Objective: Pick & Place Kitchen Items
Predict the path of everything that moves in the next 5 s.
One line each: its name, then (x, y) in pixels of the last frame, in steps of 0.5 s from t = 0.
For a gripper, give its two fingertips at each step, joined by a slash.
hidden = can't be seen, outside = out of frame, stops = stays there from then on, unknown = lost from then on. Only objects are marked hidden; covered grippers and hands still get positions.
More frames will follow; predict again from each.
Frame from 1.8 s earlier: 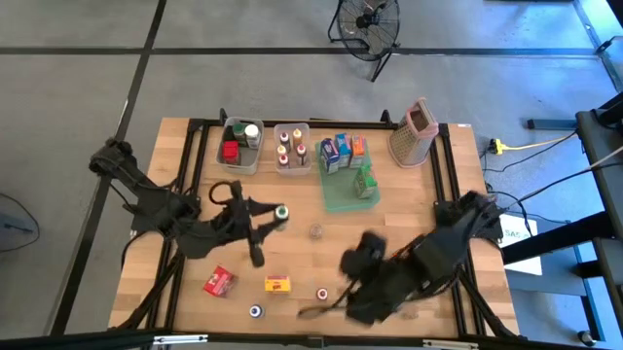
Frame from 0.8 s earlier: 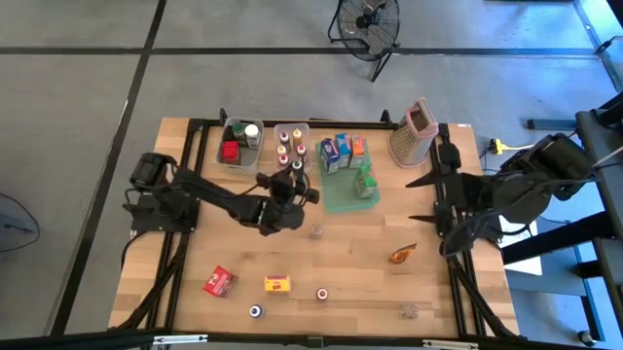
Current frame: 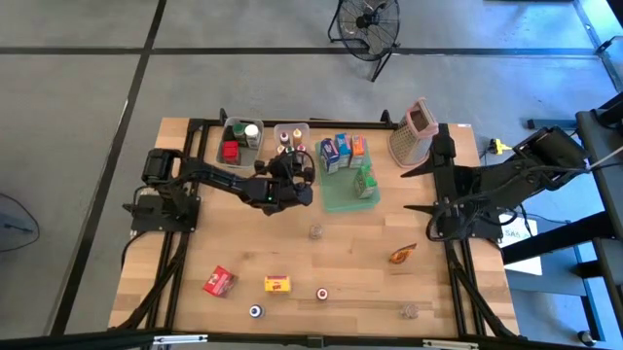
small green bottle with white cap: (299, 167) (300, 163) (300, 154) (309, 158) (308, 160) stops
robot's left gripper: (288, 148)/(295, 149) (291, 149)/(297, 149) (297, 143)/(304, 144) (309, 151)/(315, 153) (308, 150)/(318, 153) (316, 147)/(326, 153) (291, 160)/(301, 169) (271, 183)/(277, 196) (254, 201)/(253, 225) (233, 237)/(224, 259) (215, 250)/(214, 272)
robot's right gripper: (404, 207)/(401, 178) (401, 199)/(400, 170) (398, 196)/(397, 168) (398, 196)/(397, 168) (397, 194)/(396, 166) (397, 194)/(396, 167) (403, 211)/(398, 183) (388, 217)/(387, 191) (346, 234)/(349, 209) (326, 253)/(332, 229) (323, 253)/(329, 229)

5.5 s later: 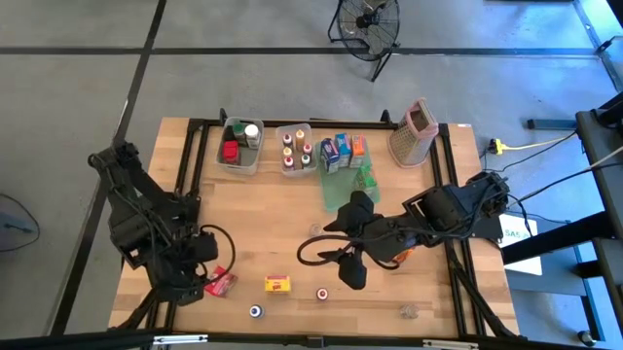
robot's left gripper: (209, 261)/(210, 282) (196, 263)/(204, 281) (194, 267)/(205, 283) (195, 274)/(211, 285) (198, 277)/(216, 285) (204, 272)/(221, 281) (207, 269)/(221, 281) (205, 270)/(220, 283) (204, 271)/(219, 284) (206, 273)/(221, 286) (209, 279)/(224, 291)
robot's right gripper: (319, 254)/(325, 230) (319, 254)/(324, 229) (319, 253)/(324, 229) (319, 254)/(324, 229) (324, 266)/(325, 240) (324, 266)/(325, 240) (325, 269)/(326, 243) (337, 265)/(339, 240) (376, 278)/(378, 262) (383, 288)/(384, 275) (390, 295)/(393, 272)

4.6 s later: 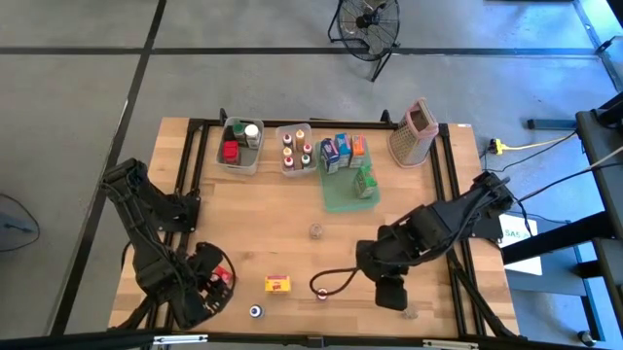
robot's left gripper: (206, 274)/(221, 287) (211, 277)/(225, 290) (228, 247)/(236, 264) (233, 235)/(239, 255) (240, 244)/(246, 263) (251, 248)/(255, 268) (253, 249)/(257, 268) (256, 249)/(260, 267) (256, 249)/(260, 268) (256, 248)/(260, 268) (261, 244)/(265, 265)
robot's right gripper: (379, 288)/(380, 274) (398, 305)/(402, 282) (416, 322)/(431, 306) (422, 348)/(439, 339) (416, 343)/(431, 332) (406, 326)/(422, 318) (396, 318)/(413, 311) (395, 310)/(412, 303) (392, 310)/(407, 305) (396, 312)/(407, 307) (404, 311)/(416, 303)

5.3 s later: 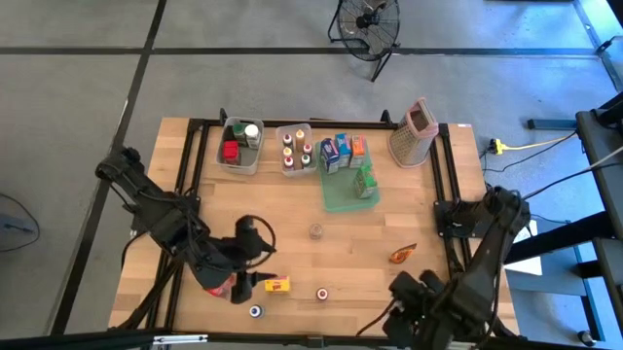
clear spice jar with translucent lid: hidden hidden (349, 308) (325, 274) (317, 247) (319, 247) (320, 247) (319, 236) (318, 216) (313, 193) (312, 190)
robot's left gripper: (275, 252)/(276, 275) (297, 258)/(292, 283) (317, 261)/(305, 285) (310, 261)/(301, 285) (309, 256)/(305, 279) (315, 237)/(315, 260) (325, 239)/(326, 262) (313, 217)/(319, 241) (288, 198)/(301, 218) (295, 187)/(309, 208) (302, 183)/(317, 204)
robot's right gripper: (390, 311)/(399, 300) (355, 323)/(358, 308) (345, 324)/(346, 309) (318, 286)/(321, 271) (308, 260)/(312, 245) (308, 257)/(311, 241) (312, 262)/(313, 246) (310, 259)/(311, 243) (303, 221)/(305, 206) (297, 206)/(299, 192) (295, 199)/(297, 186)

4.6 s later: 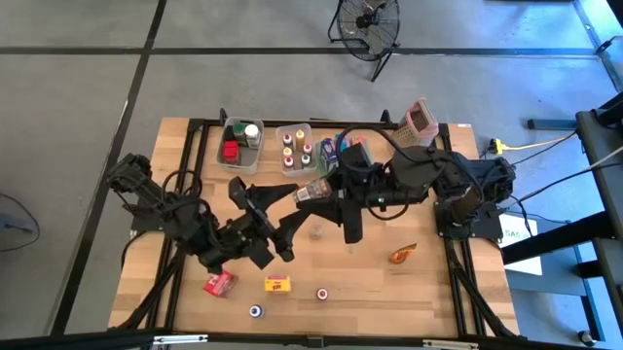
clear spice jar with translucent lid: (312, 192) (312, 190) (312, 188) (302, 185) (263, 180) (230, 189) (240, 213) (250, 214) (270, 217) (280, 210) (287, 207)
robot's left gripper: (297, 187)/(311, 208) (303, 182)/(317, 202) (304, 184)/(315, 199) (300, 184)/(311, 198) (251, 162)/(267, 182) (215, 190)/(210, 219) (249, 199)/(236, 226) (258, 205)/(246, 232) (275, 205)/(267, 233) (286, 200)/(278, 226) (290, 196)/(281, 222)
robot's right gripper: (297, 204)/(298, 190) (295, 199)/(297, 186) (295, 199)/(297, 186) (296, 199)/(300, 179) (324, 216)/(321, 184) (327, 244)/(320, 199) (306, 263)/(303, 220) (294, 248)/(297, 206) (300, 242)/(300, 199) (292, 227)/(293, 186) (291, 228)/(292, 188)

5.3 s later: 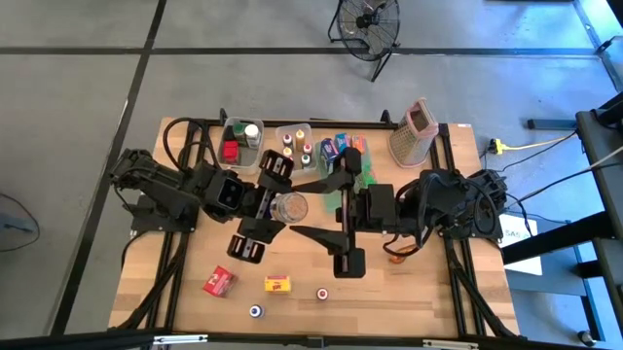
clear spice jar with translucent lid: (288, 207) (293, 206) (299, 207) (302, 207) (303, 208) (303, 213) (330, 233) (329, 263) (306, 281) (294, 280) (284, 280)
robot's left gripper: (292, 197)/(283, 222) (297, 194)/(290, 220) (302, 196)/(295, 222) (304, 195)/(297, 220) (310, 198)/(302, 222) (320, 205)/(307, 235) (313, 211)/(305, 237) (285, 230)/(276, 257) (280, 265)/(264, 287) (284, 269)/(268, 289) (284, 268)/(269, 287)
robot's right gripper: (290, 226)/(292, 189) (289, 221)/(292, 185) (291, 223)/(296, 187) (292, 217)/(296, 190) (296, 221)/(299, 195) (295, 225)/(298, 199) (325, 238)/(325, 215) (327, 275)/(324, 259) (303, 294)/(300, 282) (290, 290)/(288, 279) (278, 287)/(276, 277)

